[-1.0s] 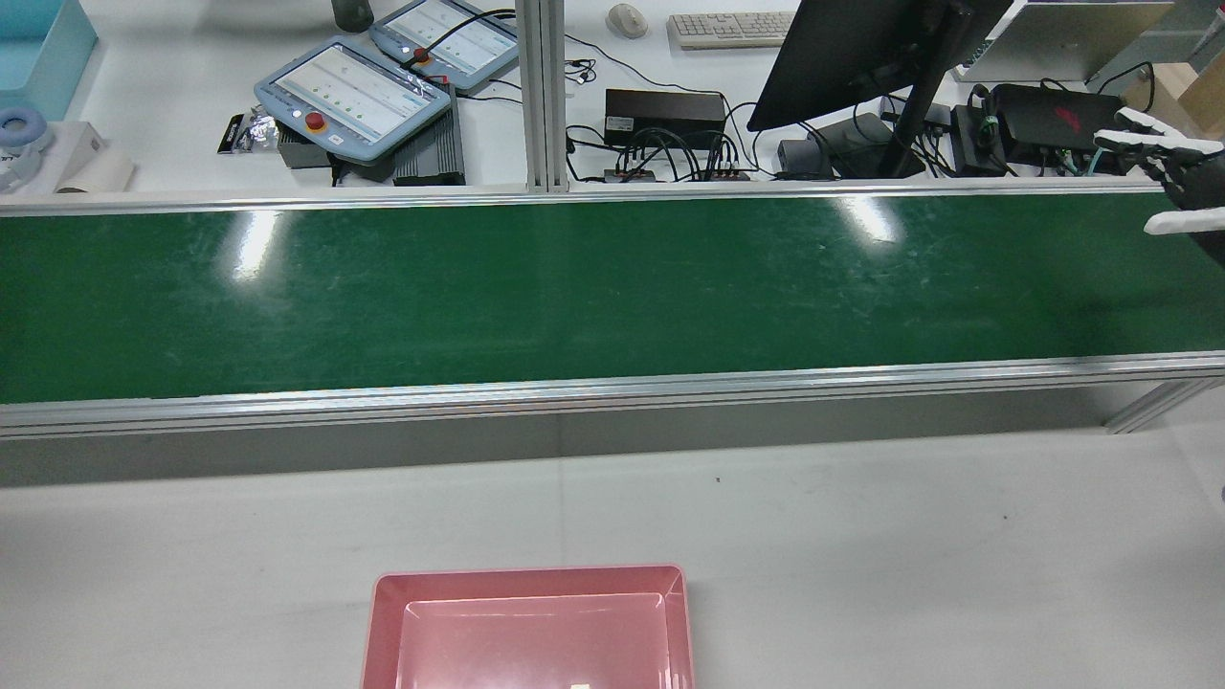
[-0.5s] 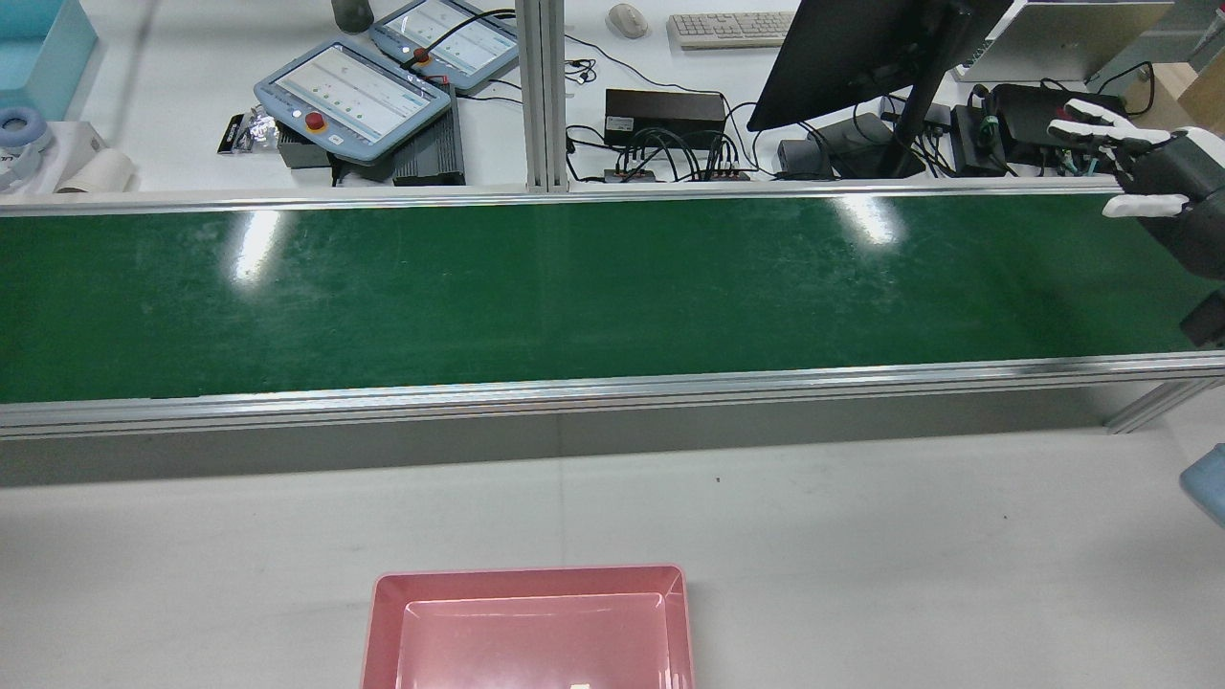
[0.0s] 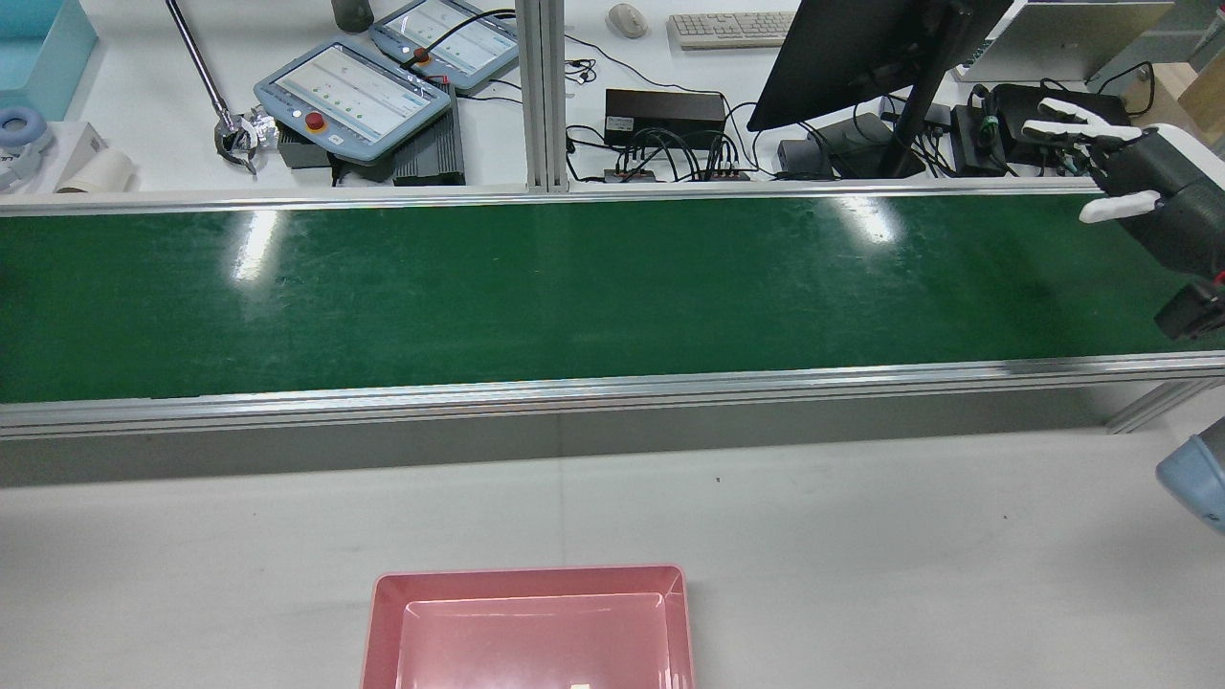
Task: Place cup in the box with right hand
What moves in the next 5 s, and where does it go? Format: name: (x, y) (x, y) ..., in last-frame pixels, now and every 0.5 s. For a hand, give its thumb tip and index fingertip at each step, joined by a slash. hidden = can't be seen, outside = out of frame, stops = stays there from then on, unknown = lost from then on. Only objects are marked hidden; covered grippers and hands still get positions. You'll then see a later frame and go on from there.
light blue plastic cup: hidden (36, 262) (145, 258) (256, 254) (368, 251) (474, 248) (579, 245) (683, 243) (784, 239) (887, 237) (978, 235)
five-fingered robot hand: (1081, 216)/(1024, 126) (1072, 224)/(1017, 136) (1069, 228)/(1022, 133) (1061, 227)/(1015, 138) (1053, 226)/(1009, 143) (1052, 229)/(1011, 148) (1051, 232)/(1012, 154) (1064, 249)/(1007, 165) (1059, 254)/(1004, 169) (1048, 253)/(998, 172) (1030, 249)/(990, 182)

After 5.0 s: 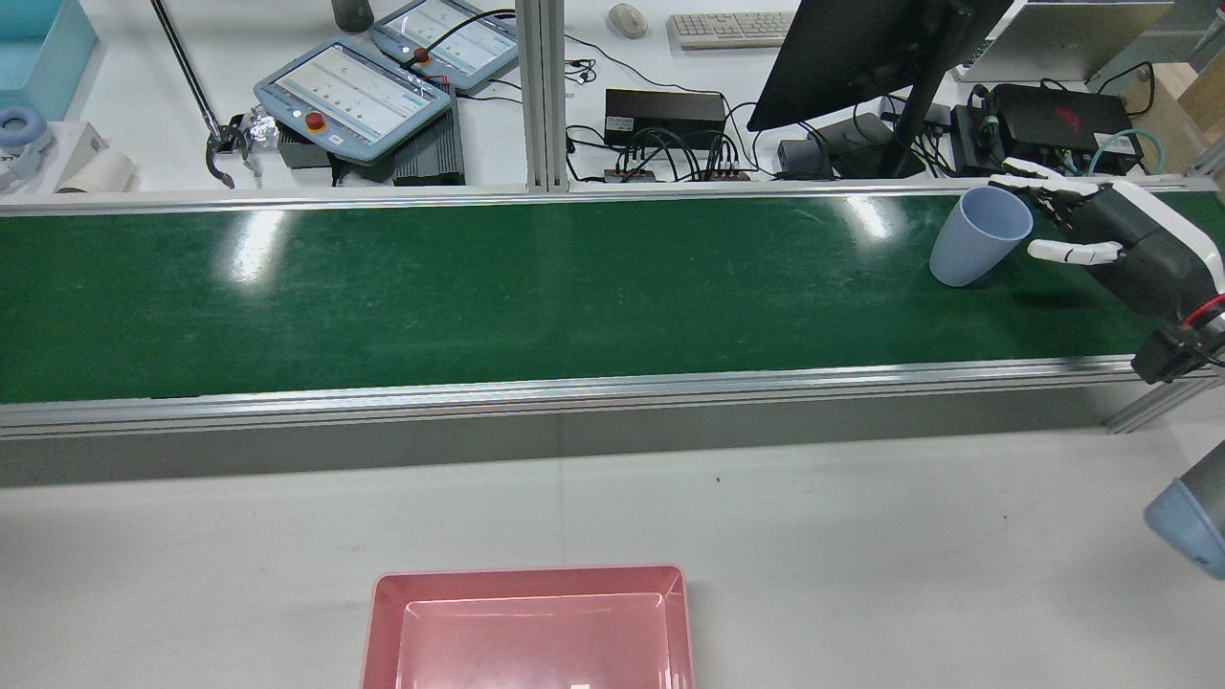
light blue plastic cup: (978, 235) (1050, 230) (1061, 204) (1010, 192) (867, 270) (676, 444) (615, 574) (556, 672) (493, 683) (435, 685) (426, 687)
five-fingered robot hand: (1030, 249)/(990, 182) (1013, 253)/(996, 207) (1021, 220)/(1001, 201) (968, 218)/(936, 184) (828, 318)/(792, 258) (643, 501)/(588, 419) (636, 614)/(529, 485) (614, 685)/(493, 522) (682, 466)/(605, 394) (866, 235)/(818, 229) (1025, 160)/(983, 164)

